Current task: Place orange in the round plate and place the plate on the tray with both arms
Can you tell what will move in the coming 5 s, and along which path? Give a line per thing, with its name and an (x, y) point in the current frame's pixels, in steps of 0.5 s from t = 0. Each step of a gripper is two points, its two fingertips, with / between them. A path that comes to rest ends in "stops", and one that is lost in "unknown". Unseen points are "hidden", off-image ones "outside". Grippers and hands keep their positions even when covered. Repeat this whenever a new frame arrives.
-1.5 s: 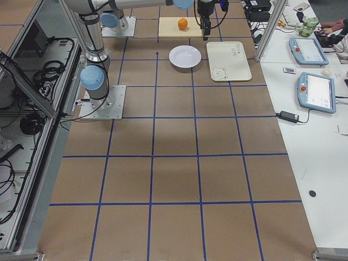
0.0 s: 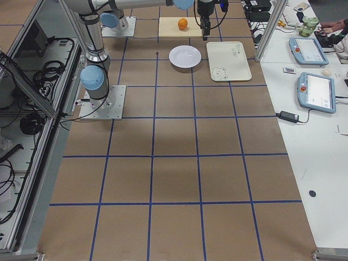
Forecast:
orange: (183, 24) (183, 24) (183, 24) (183, 24) (183, 24) (186, 23) (186, 28) (185, 39) (183, 50) (183, 56) (183, 56)
left gripper: outside outside outside outside (180, 25)/(184, 22) (183, 24)/(186, 21) (184, 29)/(186, 26) (184, 40)/(184, 37) (184, 51)/(182, 47) (184, 57)/(181, 53) outside
right gripper: (205, 40)/(204, 36) (205, 40)/(204, 36) (205, 40)/(204, 36) (205, 41)/(204, 36) (204, 41)/(204, 36) (204, 41)/(204, 36) (204, 41)/(204, 36) (204, 41)/(204, 36) (204, 41)/(204, 36) (204, 45)/(203, 40) (202, 53)/(201, 49)

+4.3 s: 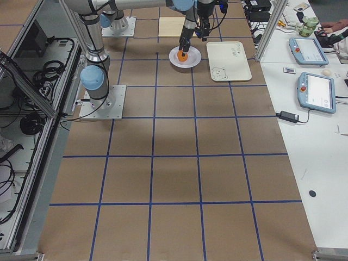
white round plate: (185, 57) (185, 57) (185, 57) (185, 57) (185, 57) (185, 57) (185, 57) (185, 57) (185, 56) (185, 56) (196, 55)
right gripper: (204, 41)/(204, 36) (203, 49)/(202, 45) (201, 57)/(200, 53) (196, 66)/(196, 61) (191, 71)/(191, 66) (188, 72)/(188, 67) (185, 72)/(185, 67) (184, 71)/(184, 67) (184, 70)/(184, 67) (184, 70)/(184, 67) (195, 68)/(195, 65)

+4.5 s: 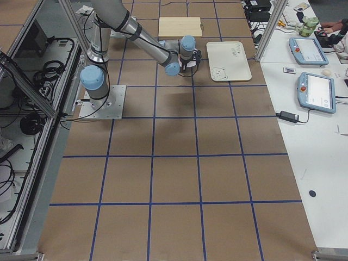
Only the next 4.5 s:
white round plate: (185, 56) (197, 54) (210, 53) (220, 52) (224, 54) (228, 57) stops
right gripper: (184, 70)/(184, 67) (196, 68)/(196, 65) (209, 66)/(209, 64) (220, 66)/(220, 63) (223, 68)/(223, 65) (226, 70)/(226, 66) (216, 59)/(216, 55) (206, 48)/(206, 44) (197, 41)/(197, 37) (194, 40)/(194, 35)

